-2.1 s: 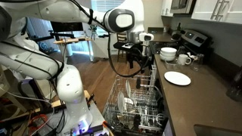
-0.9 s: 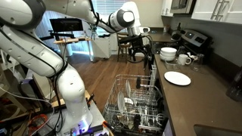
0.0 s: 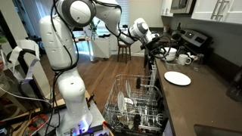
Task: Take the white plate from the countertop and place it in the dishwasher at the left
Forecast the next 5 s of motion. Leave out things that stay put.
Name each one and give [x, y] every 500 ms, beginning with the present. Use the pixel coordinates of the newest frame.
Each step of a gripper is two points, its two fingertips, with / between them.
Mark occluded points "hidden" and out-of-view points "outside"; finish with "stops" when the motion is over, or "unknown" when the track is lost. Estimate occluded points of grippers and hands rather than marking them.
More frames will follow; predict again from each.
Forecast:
gripper: [165, 59]/[155, 65] [165, 62]/[155, 67] [168, 64]/[158, 70] [171, 72]/[161, 77] [173, 71]/[164, 76] [174, 71]/[166, 76] [175, 70]/[166, 74] [174, 68]/[165, 73] [173, 68]/[164, 72] [173, 71]/[164, 75] [172, 73]/[166, 76]

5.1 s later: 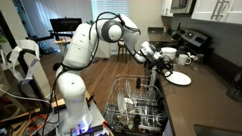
white plate: [178, 78] [180, 79] [183, 79] [184, 76] [182, 70] [174, 65] [169, 63] [166, 64] [156, 66] [148, 67] [142, 68]
gripper: [172, 73]/[166, 76] [171, 75]/[168, 77] [171, 76]/[171, 76] [173, 74]/[172, 74] [171, 67]/[170, 68] [163, 63]/[162, 63] [158, 59]/[158, 60] [157, 61]/[157, 61] [146, 63]/[146, 64] [137, 64]/[137, 64] [134, 64]/[134, 64]

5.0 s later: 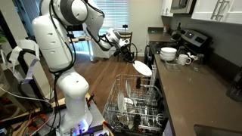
white plate: [142, 68] [139, 73] [138, 75] [136, 76] [133, 77] [132, 80] [130, 81] [128, 83] [128, 85] stops
gripper: [134, 64]/[134, 64] [132, 68]/[131, 68] [132, 70]/[131, 70] [132, 70]/[132, 70] [131, 71]/[130, 71] [130, 73]/[129, 73] [128, 74]/[128, 74] [127, 76]/[126, 76] [127, 78]/[127, 78] stops

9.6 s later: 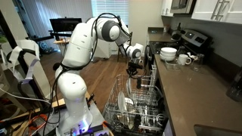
white plate: [129, 85] [129, 85] [130, 83] [130, 81] [134, 79] [136, 78] [136, 78] [134, 80] [131, 82] [131, 84] [132, 87]
gripper: [130, 78]/[130, 78] [130, 78]/[130, 78] [130, 76]/[129, 75] [129, 75]/[129, 74] [132, 72]/[132, 72] [135, 69]/[134, 69] [134, 70]/[134, 70] [133, 72]/[133, 72] [131, 75]/[130, 74] [131, 77]/[130, 77] [132, 80]/[132, 80]

